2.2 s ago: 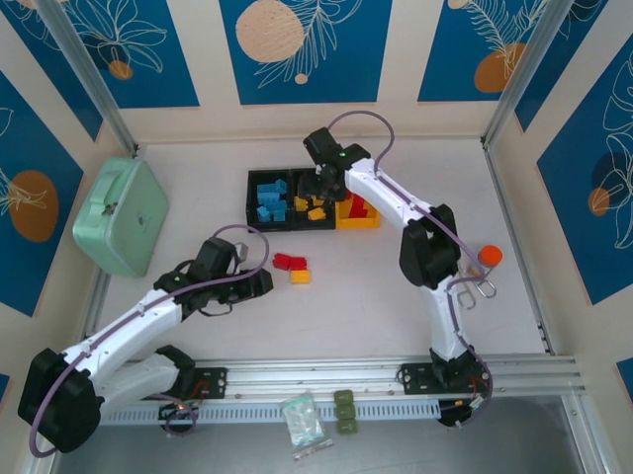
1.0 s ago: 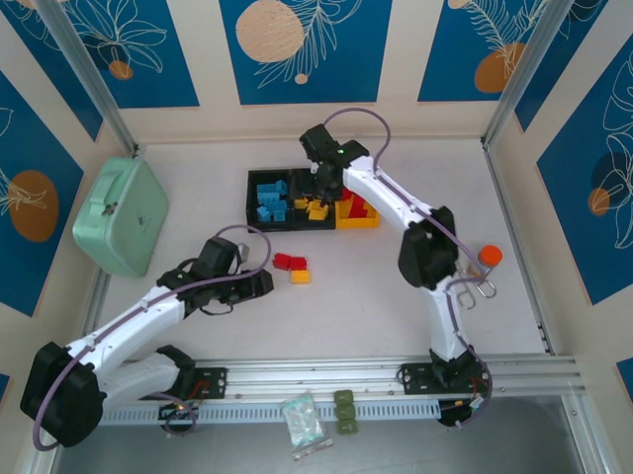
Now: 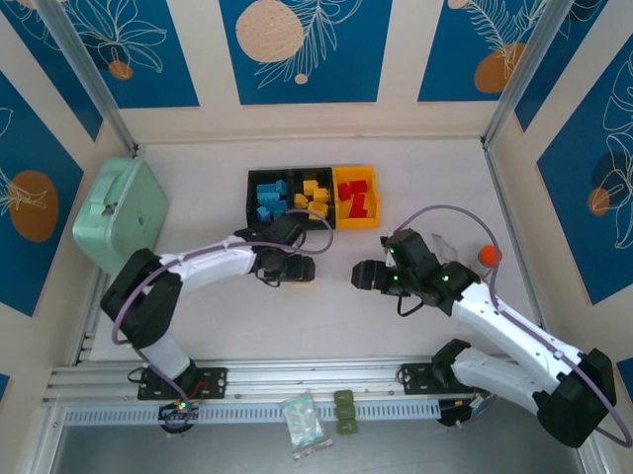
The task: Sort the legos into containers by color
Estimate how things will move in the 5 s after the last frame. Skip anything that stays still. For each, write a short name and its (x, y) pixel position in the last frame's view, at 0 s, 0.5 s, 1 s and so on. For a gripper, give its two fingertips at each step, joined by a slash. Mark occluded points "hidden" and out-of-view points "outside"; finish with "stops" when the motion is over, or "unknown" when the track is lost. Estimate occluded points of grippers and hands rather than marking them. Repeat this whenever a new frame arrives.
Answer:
yellow lego brick: (300, 276) (300, 277) (300, 274) hidden hidden (315, 202) stops
robot's left gripper: (286, 276)/(308, 276) (288, 275)/(308, 276) (289, 271)/(305, 272) (298, 239)/(315, 241) (303, 199)/(318, 200) (303, 193)/(321, 194) (294, 201)/(314, 203) (254, 255)/(276, 257) (233, 292)/(254, 288) stops
robot's right gripper: (357, 276)/(380, 279) (364, 280)/(387, 285) (363, 280)/(384, 286) (358, 279)/(379, 284) (358, 278)/(378, 284) (358, 277)/(378, 283) (357, 278)/(377, 284) (327, 273)/(350, 276) (290, 249)/(312, 246) (280, 262)/(300, 256) (289, 283)/(299, 279)

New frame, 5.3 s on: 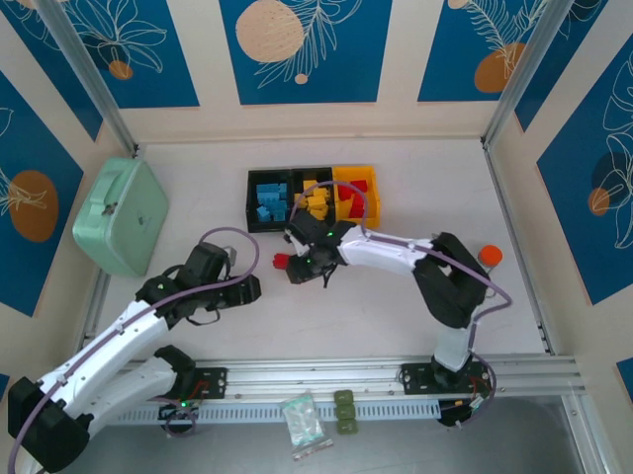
red lego brick: (282, 261) (282, 261) hidden (282, 262) hidden hidden (283, 263) (286, 260) (292, 256) hidden (354, 199)
robot's left gripper: (235, 293)/(256, 289) (267, 275)/(286, 271) (285, 259)/(305, 256) (285, 259)/(304, 256) (276, 264)/(297, 261) (269, 262)/(291, 261) (267, 261)/(292, 264) (275, 256)/(292, 260) (281, 255)/(293, 257) (319, 217)/(331, 219) (351, 189)/(363, 190)
robot's right gripper: (297, 275)/(305, 271) (343, 228)/(353, 228) (354, 196)/(364, 198) (346, 198)/(359, 201) (350, 195)/(365, 198) (351, 233)/(367, 235) (345, 281)/(364, 282) (344, 295)/(363, 296) (347, 291)/(365, 293) (372, 293)/(389, 299) (378, 299)/(394, 307)

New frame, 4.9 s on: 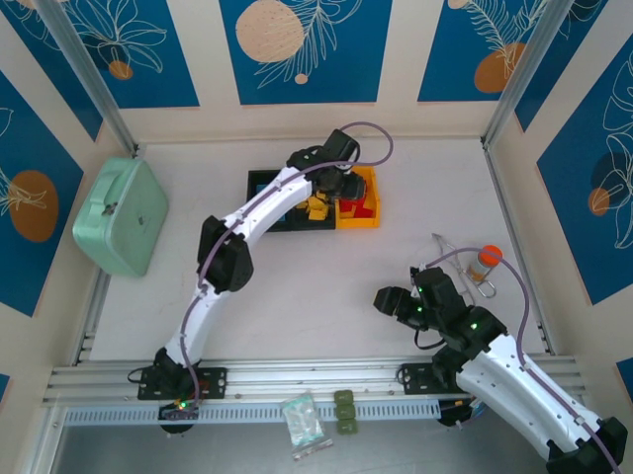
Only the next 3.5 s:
robot's left gripper: (347, 192)/(358, 193) (357, 194)/(369, 195) (350, 188)/(371, 191) (301, 199)/(332, 206) (216, 221)/(252, 223) (170, 240)/(206, 237) (184, 229)/(219, 229) (183, 227)/(217, 227)
robot's right gripper: (378, 299)/(394, 307) (381, 297)/(397, 306) (379, 297)/(396, 305) (355, 280)/(380, 285) (342, 224)/(376, 227) (404, 211)/(440, 216) (409, 225)/(443, 226) (408, 221)/(441, 223)

